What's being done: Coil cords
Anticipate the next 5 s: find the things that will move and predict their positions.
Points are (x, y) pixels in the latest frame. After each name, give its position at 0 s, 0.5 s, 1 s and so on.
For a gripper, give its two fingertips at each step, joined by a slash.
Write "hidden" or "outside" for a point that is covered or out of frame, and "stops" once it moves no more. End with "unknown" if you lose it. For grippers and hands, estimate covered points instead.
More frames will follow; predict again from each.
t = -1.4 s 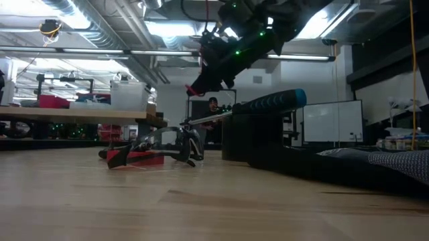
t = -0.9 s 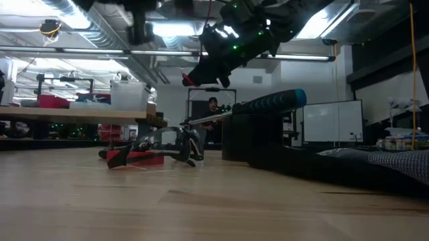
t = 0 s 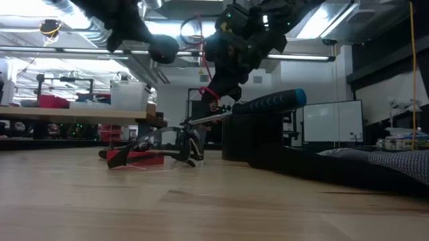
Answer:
black cord spool: (164, 49) hidden hidden hidden hidden hidden (159, 29) (168, 8) hidden hidden hidden
red cord: (203, 62) (201, 58) (199, 55) (200, 53) (201, 51) (202, 52) (201, 54) (202, 59) (192, 76) (174, 99) (159, 115)
clear safety glasses: (158, 147) (158, 147) (158, 147) (158, 147) (158, 147) (158, 147) (158, 147) (158, 147) (166, 147) (179, 147) (190, 147)
robot's left gripper: (155, 42)/(155, 42) outside outside outside outside (108, 23)/(108, 23) (152, 23)/(152, 23) outside outside outside outside
robot's right gripper: (205, 100)/(205, 100) (189, 90)/(190, 90) (189, 89)/(189, 89) (193, 90)/(193, 90) (199, 94)/(199, 94) (197, 95)/(197, 95) (210, 110)/(210, 110) (203, 106)/(203, 106) (186, 116)/(186, 117) (163, 139)/(163, 139) (157, 124)/(158, 124)

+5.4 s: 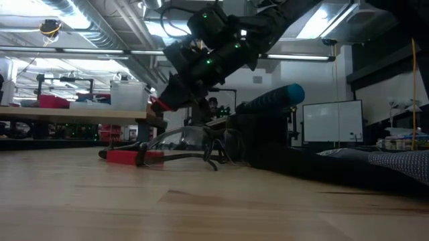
black cord spool: hidden hidden (119, 37) (115, 48) (111, 57) (109, 52) (106, 47) (107, 44) (109, 40) (117, 12) hidden
red cord: (159, 102) (162, 86) (164, 42) (163, 41) (154, 44) (111, 62) (69, 79) (72, 86) (86, 90) (73, 82) (90, 67)
robot's left gripper: outside outside (112, 21)/(112, 21) (113, 46)/(113, 46) (109, 43)/(109, 43) (84, 20)/(84, 20) (101, 33)/(101, 33) (120, 10)/(120, 10) (112, 17)/(112, 17) (112, 4)/(112, 4) outside
robot's right gripper: (156, 110)/(157, 110) (157, 91)/(157, 91) (155, 64)/(155, 65) (170, 74)/(170, 75) (166, 77)/(167, 84) (170, 98)/(176, 103) (172, 97)/(177, 100) (148, 57)/(151, 64) (144, 37)/(145, 47) (145, 43)/(146, 54) (131, 24)/(129, 36)

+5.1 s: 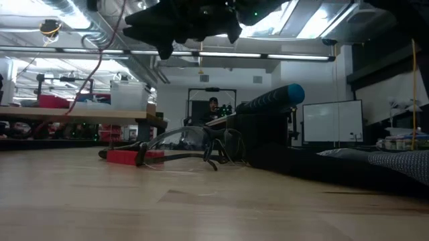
red cord: (96, 64) (101, 57) (115, 63) (202, 71) (198, 66) (200, 66) (206, 68) (213, 69) (214, 70) (214, 70) (218, 76)
robot's right gripper: (130, 22)/(128, 33) outside outside outside outside outside outside outside outside outside outside

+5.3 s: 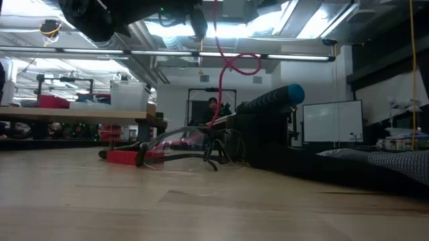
red cord: (221, 80) (223, 84) (223, 84) (218, 78) (216, 75) (227, 73) (238, 76) (240, 78) (235, 75) (229, 72) (220, 70)
robot's left gripper: outside outside outside outside outside outside outside outside (193, 27)/(193, 23) (197, 47)/(199, 37) (199, 34)/(201, 22)
robot's right gripper: outside outside outside outside outside outside outside (271, 0)/(271, 0) outside outside outside

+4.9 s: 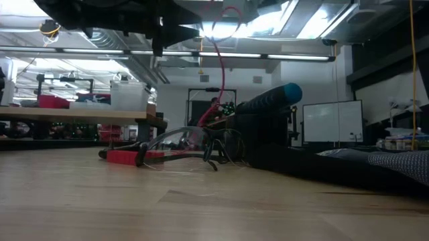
black cord spool: hidden hidden hidden hidden hidden hidden (233, 14) (212, 22) (201, 24) (206, 16) (210, 9)
red cord: (223, 70) (211, 70) (212, 72) (212, 72) (211, 72) (208, 71) (206, 71) (210, 71) (212, 71) (209, 74) (207, 75)
robot's left gripper: (199, 33)/(201, 22) (199, 32)/(201, 23) (199, 35)/(200, 32) (200, 33)/(200, 31) (200, 31)/(200, 31) (193, 37)/(193, 37) (193, 26)/(193, 26) (198, 10)/(198, 10) (200, 7)/(200, 7) (200, 7)/(200, 7) (199, 21)/(199, 21)
robot's right gripper: outside outside outside outside outside outside (245, 18)/(245, 18) (223, 33)/(223, 33) (210, 26)/(210, 26) (193, 16)/(193, 16) (190, 10)/(190, 10)

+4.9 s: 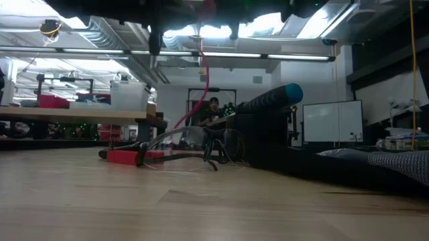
black cord spool: (210, 9) hidden hidden hidden hidden hidden hidden hidden (241, 12) (229, 38) (207, 56)
red cord: (207, 76) (205, 72) (214, 71) (211, 70) (199, 73) (199, 76) (188, 84) (177, 88) (170, 82) (164, 73) (162, 67)
robot's left gripper: (199, 18)/(199, 18) (195, 18)/(195, 18) (194, 24)/(195, 19) (196, 29)/(198, 20) (204, 31)/(206, 23) (203, 38)/(203, 37) (193, 65)/(193, 65) (184, 74)/(184, 74) (174, 53)/(174, 53) (167, 31)/(167, 31) (170, 11)/(170, 11)
robot's right gripper: (189, 18)/(189, 18) outside outside outside outside outside outside outside outside (240, 36)/(240, 36) (218, 50)/(218, 50)

